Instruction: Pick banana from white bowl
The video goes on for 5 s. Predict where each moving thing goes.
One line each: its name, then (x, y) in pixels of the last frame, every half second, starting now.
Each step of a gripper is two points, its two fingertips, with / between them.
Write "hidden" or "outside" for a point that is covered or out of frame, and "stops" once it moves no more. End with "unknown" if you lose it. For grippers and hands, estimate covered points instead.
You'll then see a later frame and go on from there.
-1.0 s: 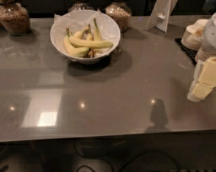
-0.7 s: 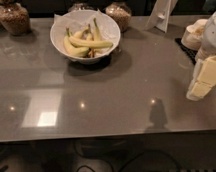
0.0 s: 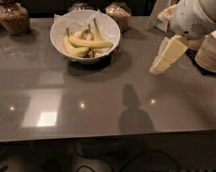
robot gripper: (154, 72)/(155, 65) (128, 54)/(130, 47) (112, 43)/(114, 37) (108, 43)/(109, 37) (101, 42)/(103, 35) (97, 42)/(99, 29) (96, 47)/(96, 31) (98, 51)/(99, 35) (102, 52)/(102, 36) (101, 52)/(101, 36) (98, 52)/(99, 36)

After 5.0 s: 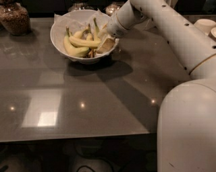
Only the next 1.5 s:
yellow banana: (90, 43) (89, 43) (90, 39) (91, 37)
robot gripper: (98, 52)/(99, 36) (95, 50)/(96, 38) (95, 45)/(96, 34) (97, 41)/(97, 31)

